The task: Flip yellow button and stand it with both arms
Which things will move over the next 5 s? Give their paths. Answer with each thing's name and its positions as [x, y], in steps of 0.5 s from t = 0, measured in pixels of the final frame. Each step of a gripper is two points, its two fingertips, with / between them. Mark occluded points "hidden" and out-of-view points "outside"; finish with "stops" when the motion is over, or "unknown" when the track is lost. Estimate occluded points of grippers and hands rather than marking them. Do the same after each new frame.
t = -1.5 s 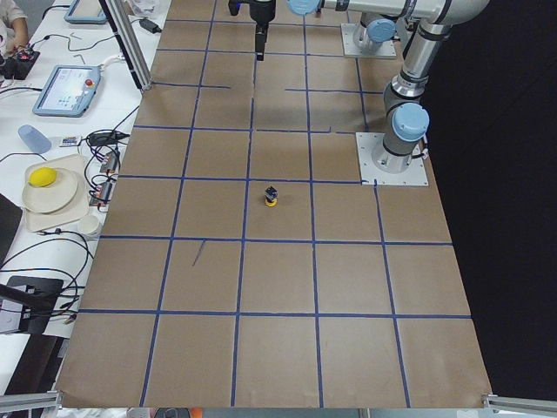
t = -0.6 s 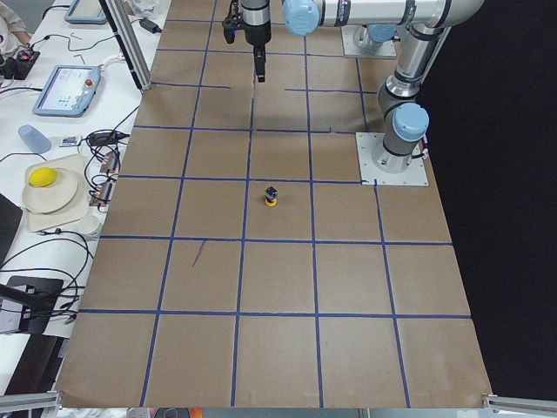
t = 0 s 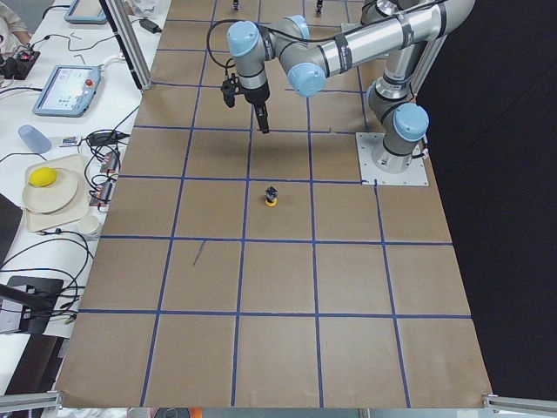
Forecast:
yellow push button with black body: [271, 196] [271, 196] [271, 196] [271, 196] [269, 182] [267, 168] [265, 154] hidden hidden hidden hidden
gripper: [265, 133]/[264, 127] [267, 154]/[268, 147] [268, 174]/[272, 167] [269, 194]/[276, 186] [267, 182]/[273, 176] [265, 168]/[270, 163] [263, 149]/[267, 145] [262, 95]/[266, 93] [261, 55]/[266, 54] [262, 21]/[267, 21] [262, 3]/[267, 3]

